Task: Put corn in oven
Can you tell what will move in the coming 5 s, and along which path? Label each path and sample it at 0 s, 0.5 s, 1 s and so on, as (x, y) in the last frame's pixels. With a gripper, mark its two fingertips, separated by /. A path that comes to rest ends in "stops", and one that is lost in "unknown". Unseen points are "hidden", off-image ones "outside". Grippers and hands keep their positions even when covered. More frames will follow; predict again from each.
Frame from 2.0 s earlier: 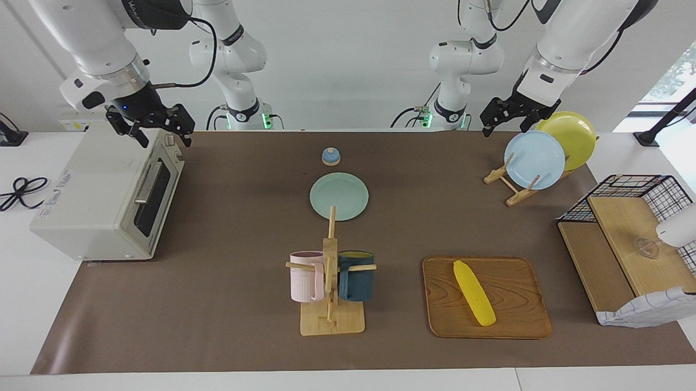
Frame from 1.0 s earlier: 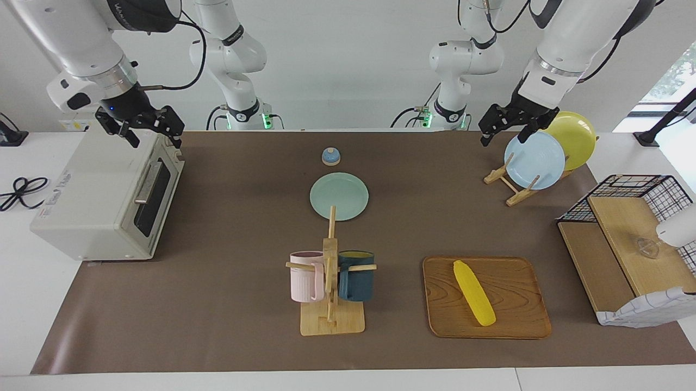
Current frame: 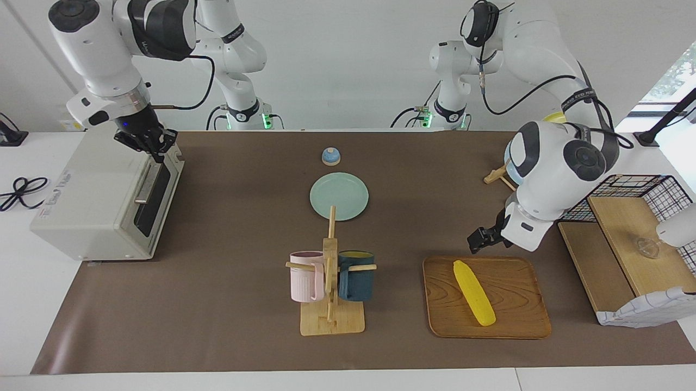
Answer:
yellow corn cob: (474, 292) (474, 292) (474, 292) (474, 292) (474, 292) (474, 291) (473, 278) (444, 236) (374, 193) (349, 187) (343, 193)
oven door with glass window: (153, 197) (153, 197) (153, 197) (153, 197) (153, 197) (153, 197) (154, 197) (159, 197) (168, 200) (179, 205) (185, 209)
robot's left gripper: (477, 245)/(508, 239) (478, 287)/(509, 279) (480, 297)/(511, 289) (473, 305)/(504, 298) (473, 308)/(502, 301) (476, 310)/(495, 305) (477, 302)/(493, 298) (452, 247)/(468, 241) (369, 208)/(385, 205) (345, 199)/(360, 198) (336, 203)/(351, 203)
robot's right gripper: (158, 159)/(159, 159) (158, 166)/(158, 166) (158, 173)/(158, 173) (158, 179)/(158, 179) (152, 180)/(153, 180) (149, 179)/(149, 179) (149, 179)/(149, 179) (158, 181)/(158, 181) (185, 191)/(185, 191) (204, 207)/(205, 207) (212, 216)/(212, 216)

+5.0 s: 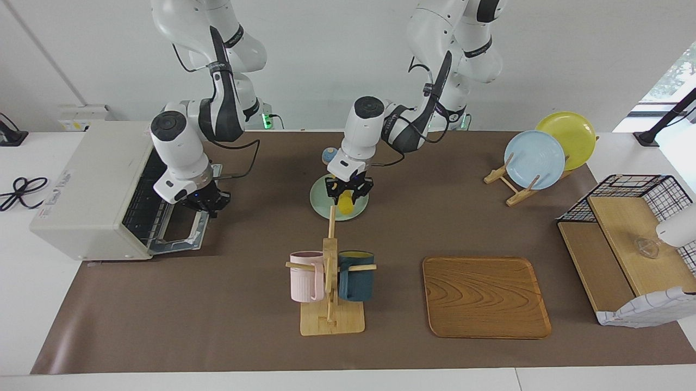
yellow corn cob: (343, 193) (341, 195) (339, 195) (339, 195) (339, 195) (339, 195) (339, 195) (339, 195) (339, 195) (338, 195) (328, 194)
robot's left gripper: (336, 204)/(351, 203) (334, 205)/(350, 204) (341, 197)/(369, 194) (418, 184)/(449, 178) (481, 159)/(514, 155) (494, 134)/(528, 127) (500, 130)/(535, 123) (495, 135)/(529, 130) stops
robot's right gripper: (213, 216)/(213, 216) (215, 219)/(216, 219) (219, 219)/(219, 219) (224, 217)/(224, 217) (223, 217)/(240, 216) (248, 202)/(280, 201) (328, 190)/(359, 191) (358, 202)/(386, 202) (358, 201)/(377, 201) (363, 197)/(367, 197) (359, 192)/(360, 192)

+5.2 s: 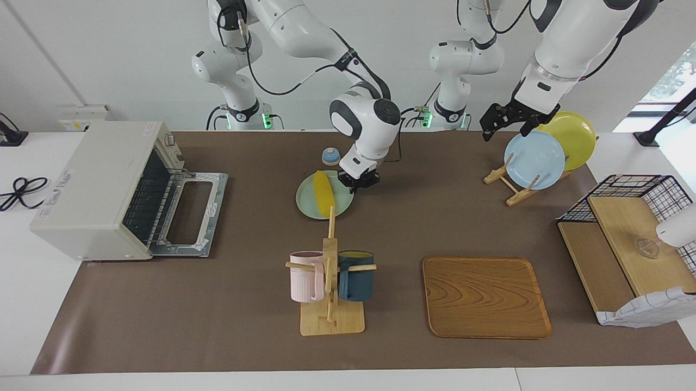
yellow corn cob: (323, 193) (286, 191) (231, 191) (173, 198) (147, 204) (140, 204) (150, 201) (155, 198) stops
pale green plate: (325, 194) (290, 192) (236, 192) (179, 199) (154, 204) (148, 204) (151, 202) stops
robot's right gripper: (353, 193)/(354, 193) (316, 191)/(317, 191) (246, 187)/(247, 187) (209, 195)/(210, 195) (181, 195)/(182, 195) (179, 197)/(180, 197) (176, 196)/(184, 195) (174, 197)/(188, 196) (174, 189)/(189, 189) (224, 206)/(227, 206) (240, 215)/(241, 215)

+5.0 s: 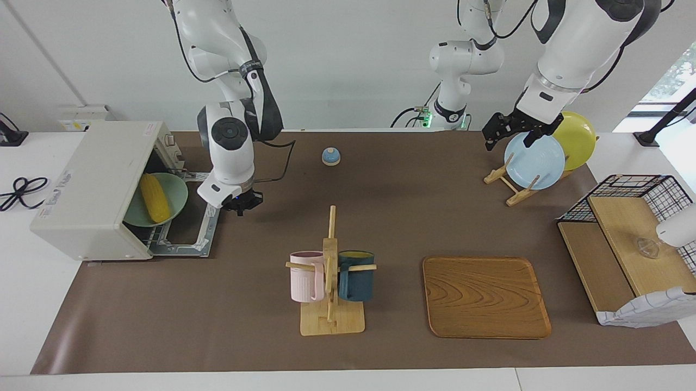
yellow corn cob: (154, 198) (154, 198) (154, 198) (154, 198) (154, 197) (147, 196) (133, 198) hidden hidden hidden hidden
pale green plate: (155, 200) (155, 200) (155, 200) (155, 200) (155, 200) (148, 198) (132, 199) hidden hidden hidden hidden
oven door with glass window: (190, 214) (190, 214) (190, 214) (190, 214) (190, 213) (185, 210) (166, 200) (155, 197) stops
robot's right gripper: (240, 214)/(241, 214) (233, 215)/(233, 215) (223, 215)/(224, 215) (221, 214)/(222, 214) (220, 213)/(221, 213) (215, 205)/(216, 205) (176, 184)/(176, 184) (149, 179)/(150, 179) (148, 175)/(153, 175) (157, 162)/(176, 160) (149, 157)/(187, 152)

